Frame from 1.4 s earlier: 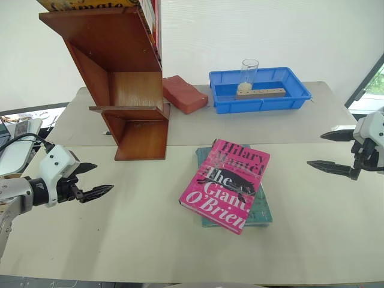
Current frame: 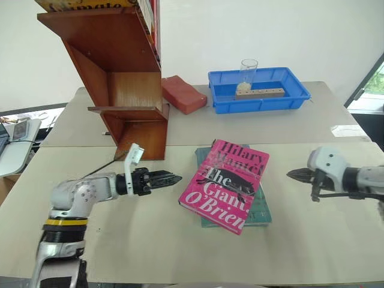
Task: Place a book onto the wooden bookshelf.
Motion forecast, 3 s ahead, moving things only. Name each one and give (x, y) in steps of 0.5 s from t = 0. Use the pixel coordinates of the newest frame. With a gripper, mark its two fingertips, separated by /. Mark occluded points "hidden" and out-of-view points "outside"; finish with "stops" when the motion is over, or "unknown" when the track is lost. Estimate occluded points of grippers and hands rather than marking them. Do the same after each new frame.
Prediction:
pink paperback book: (226, 184) (217, 187) (206, 191) (218, 136) (203, 88) (166, 94) (134, 97)
left gripper: (182, 178)/(174, 175) (195, 178)/(189, 177) (198, 179)/(194, 179) (205, 138)/(200, 138) (193, 96)/(190, 103) (157, 91)/(158, 110) (127, 83)/(132, 119)
right gripper: (286, 175)/(289, 173) (260, 173)/(263, 172) (239, 172)/(241, 171) (266, 161)/(268, 160) (269, 137)/(272, 136) (259, 121)/(262, 120) (251, 110)/(253, 109)

